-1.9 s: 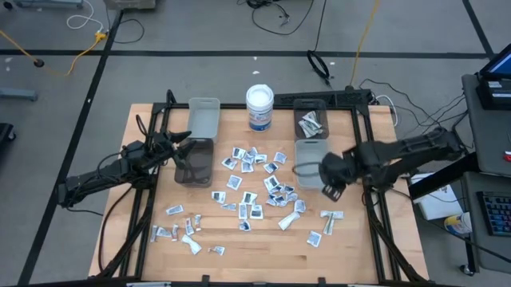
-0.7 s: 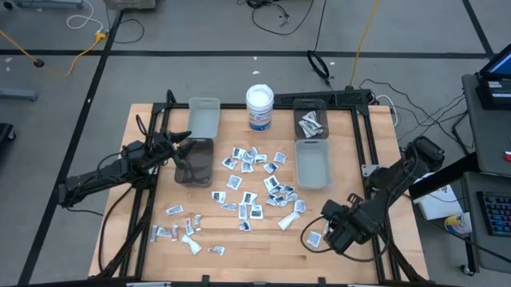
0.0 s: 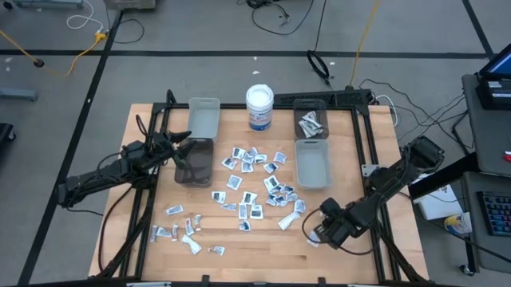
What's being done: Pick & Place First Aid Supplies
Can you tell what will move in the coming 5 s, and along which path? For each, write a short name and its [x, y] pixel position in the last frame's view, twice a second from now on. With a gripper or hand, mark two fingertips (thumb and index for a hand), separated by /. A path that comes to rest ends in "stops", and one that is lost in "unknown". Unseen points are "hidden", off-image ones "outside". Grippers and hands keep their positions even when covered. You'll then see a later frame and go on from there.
robot's right gripper: [326, 224]/[330, 221] [331, 228]/[332, 227] [333, 230]/[333, 230] [335, 231]/[335, 231] [322, 232]/[325, 230] [326, 230]/[333, 226] [329, 231]/[337, 227] [334, 232]/[337, 230] [335, 233]/[335, 233] [337, 225]/[337, 225] [337, 214]/[337, 214]

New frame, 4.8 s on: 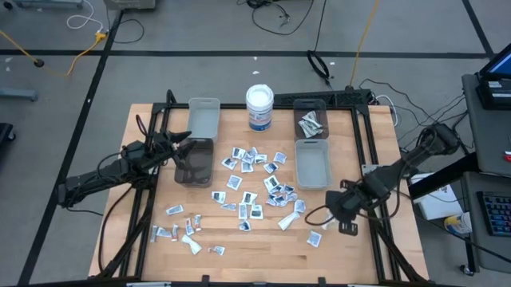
hand on the left: outside outside outside outside [316, 282]/[329, 274] [306, 268]/[317, 258] [305, 268]/[315, 257] [311, 277]/[323, 271] [316, 285]/[331, 285] outside outside
robot's right gripper: [338, 215]/[338, 215] [330, 203]/[330, 203] [330, 153]/[330, 153] [344, 135]/[344, 135] [326, 114]/[326, 114] [319, 113]/[319, 113] [318, 117]/[319, 116] [317, 118]/[321, 111] [326, 124]/[330, 116] [324, 139]/[326, 130] [330, 174]/[328, 164]

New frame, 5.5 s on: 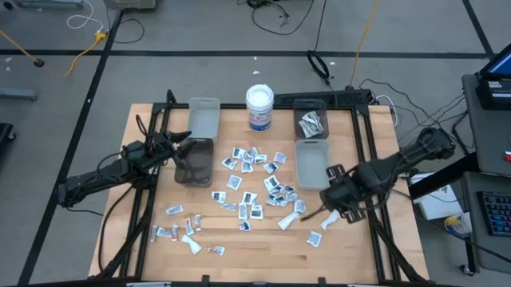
long white pinched packet: [331, 219] [331, 219] hidden hidden hidden hidden hidden [305, 159] [309, 143] [312, 127] [314, 122]
robot's right gripper: [340, 201]/[336, 191] [340, 216]/[335, 206] [335, 221]/[330, 212] [331, 225]/[327, 219] [328, 225]/[328, 225] [324, 218]/[324, 218] [310, 193]/[310, 193] [306, 159]/[306, 159] [318, 132]/[318, 132] [317, 116]/[317, 116] [312, 117]/[312, 117]

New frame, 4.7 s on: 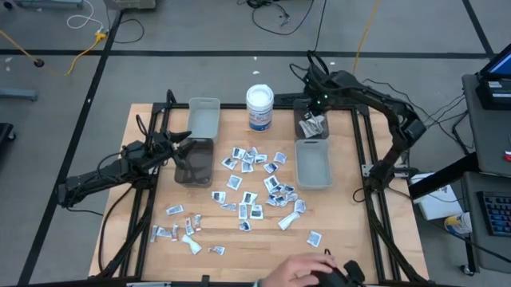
hand on the left: [318, 281]/[332, 271] [314, 280]/[325, 267] [310, 280]/[320, 267] [308, 283]/[321, 277] [307, 285]/[323, 285] outside outside outside outside outside outside
robot's right gripper: [315, 112]/[315, 112] [311, 119]/[311, 119] [311, 116]/[318, 111] [307, 124]/[311, 114] [313, 131]/[314, 121] [304, 154]/[302, 143] [296, 193]/[293, 181] [294, 216]/[289, 203] [289, 224]/[284, 213] [290, 229]/[284, 218] [286, 224]/[286, 223]

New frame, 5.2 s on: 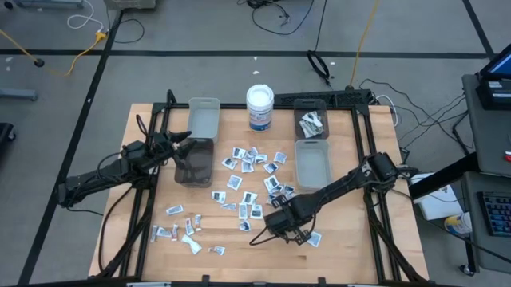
hand on the left: outside outside outside outside outside [327, 278]/[327, 270] [305, 272]/[317, 257] outside outside outside outside
robot's right gripper: [285, 221]/[285, 221] [289, 209]/[289, 209] [294, 186]/[294, 186] [298, 153]/[298, 153] [311, 127]/[311, 127] [312, 118]/[312, 118] [309, 118]/[309, 118] [307, 119]/[310, 114] [298, 106]/[302, 100] [284, 130]/[286, 122] [276, 161]/[277, 152]

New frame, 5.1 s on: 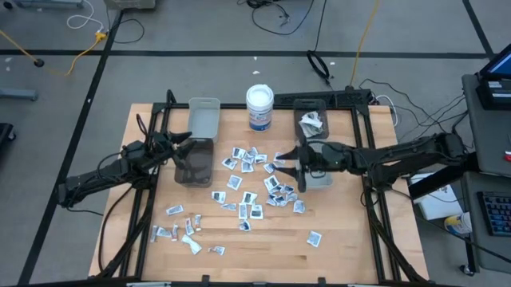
long white pinched packet: [192, 244] [192, 244] [192, 244] [192, 244] [192, 244] [192, 244] [192, 244] hidden hidden hidden [248, 185]
robot's left gripper: [193, 133]/[197, 142] [197, 144]/[199, 154] [204, 160]/[205, 170] [200, 173]/[199, 186] [188, 201]/[184, 214] [188, 226]/[183, 239] [191, 238]/[186, 251] [190, 241]/[187, 247] [200, 249]/[200, 249] [226, 210]/[226, 210] [249, 190]/[249, 190]
robot's right gripper: [276, 165]/[276, 155] [276, 167]/[276, 158] [276, 164]/[276, 155] [276, 162]/[277, 152] [276, 161]/[277, 152] [282, 157]/[283, 148] [284, 158]/[285, 149] [284, 158]/[285, 148] [284, 157]/[285, 148] [284, 157]/[286, 147] [286, 162]/[285, 152]

